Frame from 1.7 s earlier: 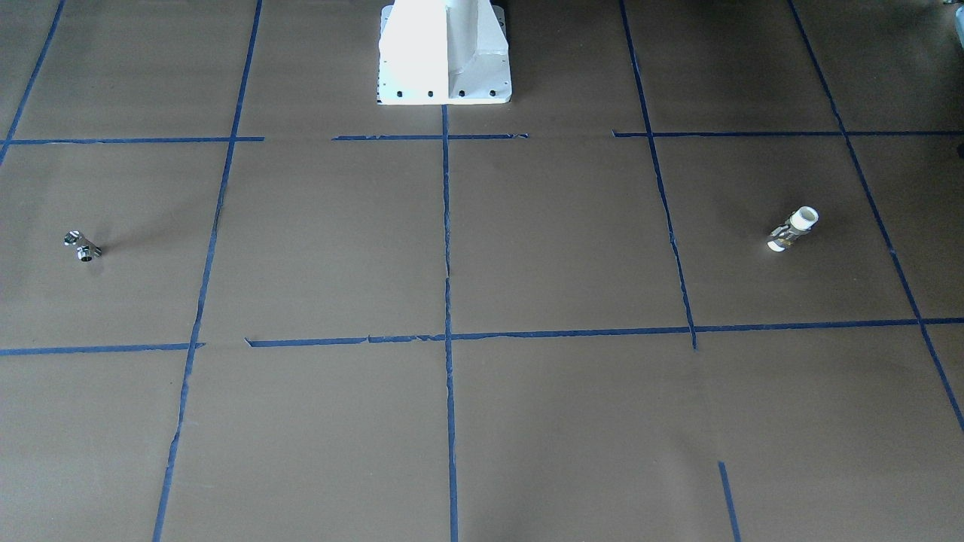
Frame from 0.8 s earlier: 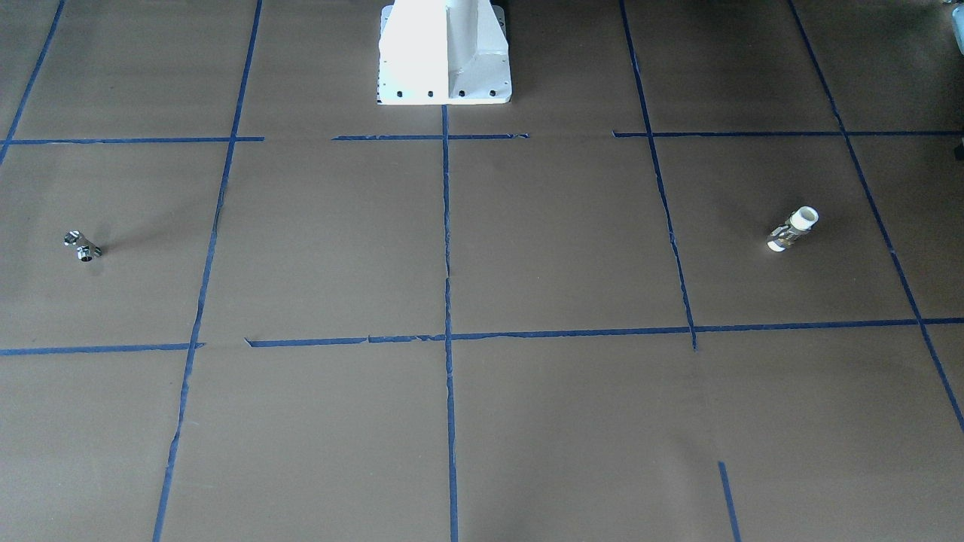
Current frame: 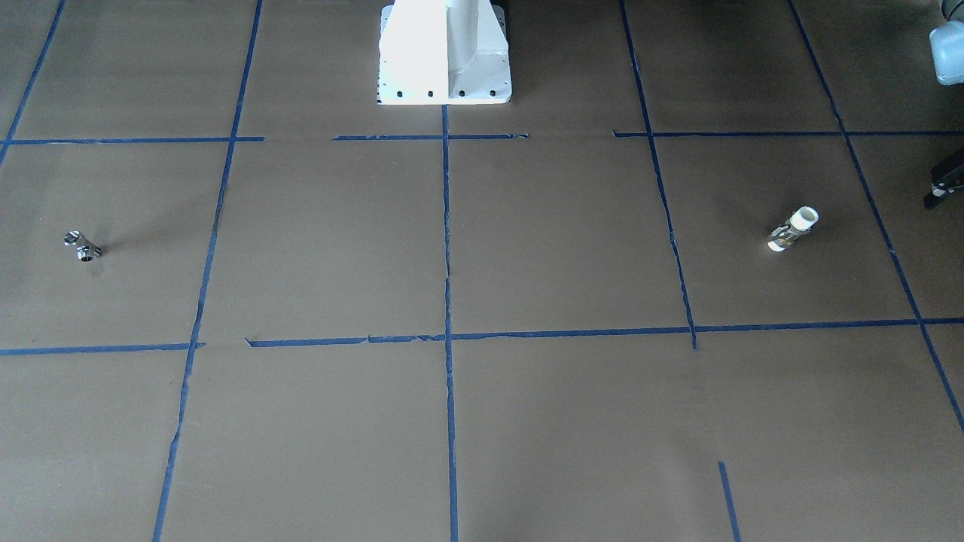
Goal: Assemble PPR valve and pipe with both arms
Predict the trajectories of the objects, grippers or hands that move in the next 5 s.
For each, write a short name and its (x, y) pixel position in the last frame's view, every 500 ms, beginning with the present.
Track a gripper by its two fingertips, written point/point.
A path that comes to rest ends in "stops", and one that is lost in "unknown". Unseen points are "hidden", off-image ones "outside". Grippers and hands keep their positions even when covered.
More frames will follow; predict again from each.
white PPR valve with metal body: (792, 229) (792, 229) (792, 229) (791, 228) (788, 226) (785, 224) (731, 227) (608, 226) (486, 225) (446, 226) (445, 229)
robot's left gripper: outside/(929, 206) (895, 225)/(842, 218) (841, 225)/(790, 219) (829, 223)/(781, 218) (811, 225)/(790, 222) (803, 219)/(783, 217) (746, 218)/(727, 220) (610, 201)/(592, 207) (485, 203)/(467, 211) (447, 217)/(429, 226) (455, 219)/(437, 229)

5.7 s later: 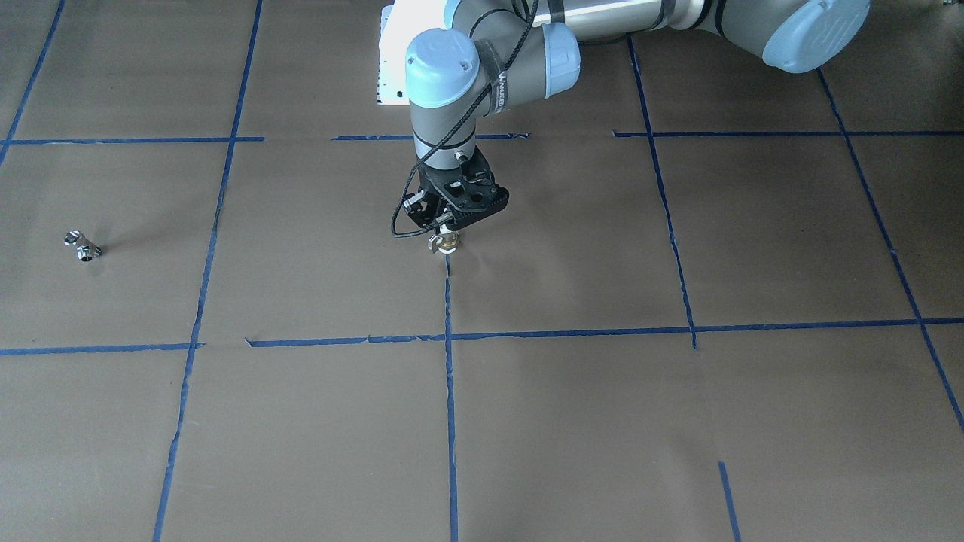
small chrome pipe fitting: (83, 245) (83, 245) (83, 245) (83, 245) (83, 245) (83, 245) (83, 245) (83, 245) (83, 245) (84, 245) (104, 250)
robot's left gripper: (458, 220)/(437, 230) (469, 208)/(425, 225) (542, 199)/(487, 205) (717, 220)/(660, 209) (927, 210)/(867, 197) outside outside stops
robot's right gripper: outside outside outside outside outside outside (27, 229)/outside (92, 236)/(36, 244) (106, 239)/(55, 247) (96, 243)/(70, 247) (110, 245)/(91, 249)

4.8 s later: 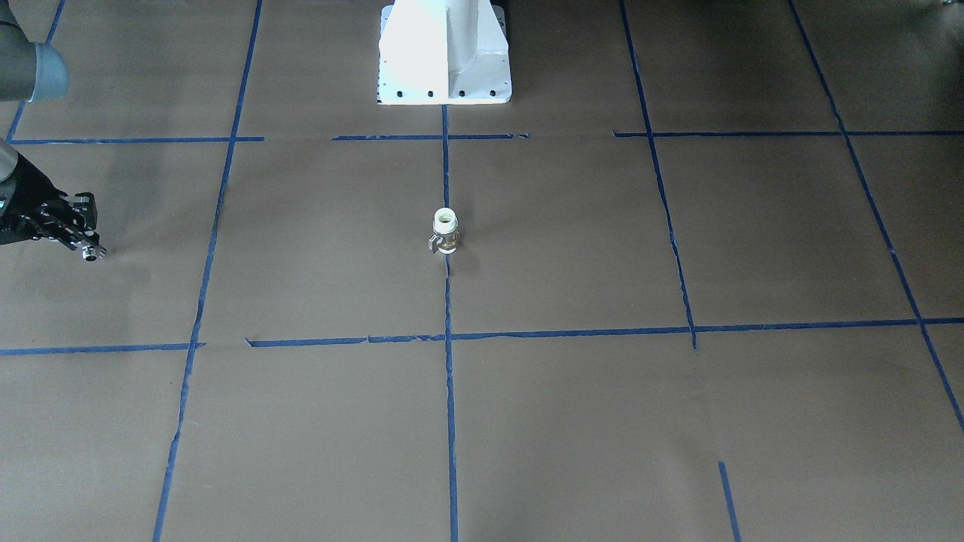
small chrome pipe fitting: (86, 245) (140, 258) (227, 248) (330, 227) (432, 206) (440, 209) stops
robot's right gripper: (98, 243)/(80, 247) (145, 256)/(127, 259) (242, 259)/(223, 261) (362, 226)/(342, 229) (444, 208)/(424, 212) (460, 212)/(442, 217) (457, 208)/(439, 213) (457, 204)/(439, 209) stops

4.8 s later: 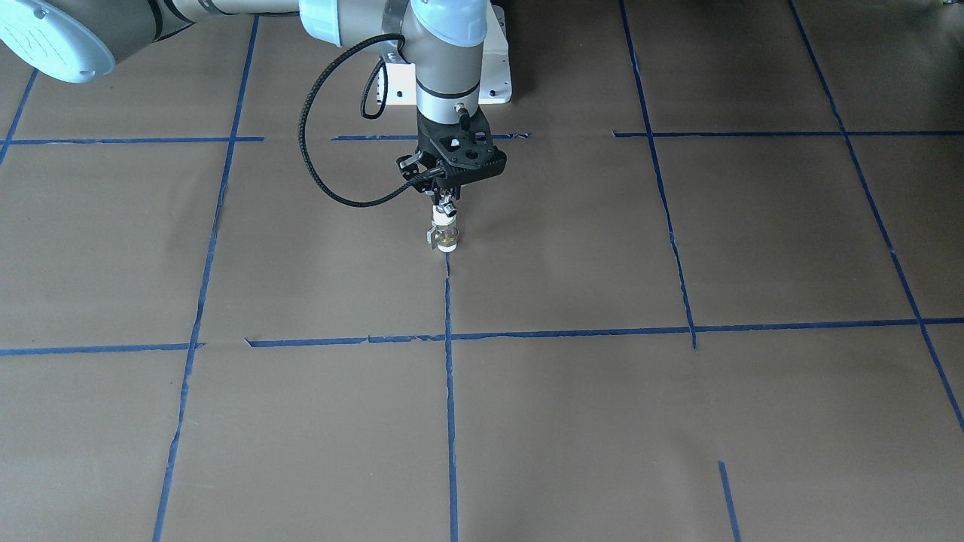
robot's right gripper: (456, 200)/(439, 204) (455, 202)/(437, 208) (464, 198)/(429, 209) (465, 202)/(408, 219) (361, 269)/(293, 288) (171, 320)/(95, 343) outside outside outside outside outside

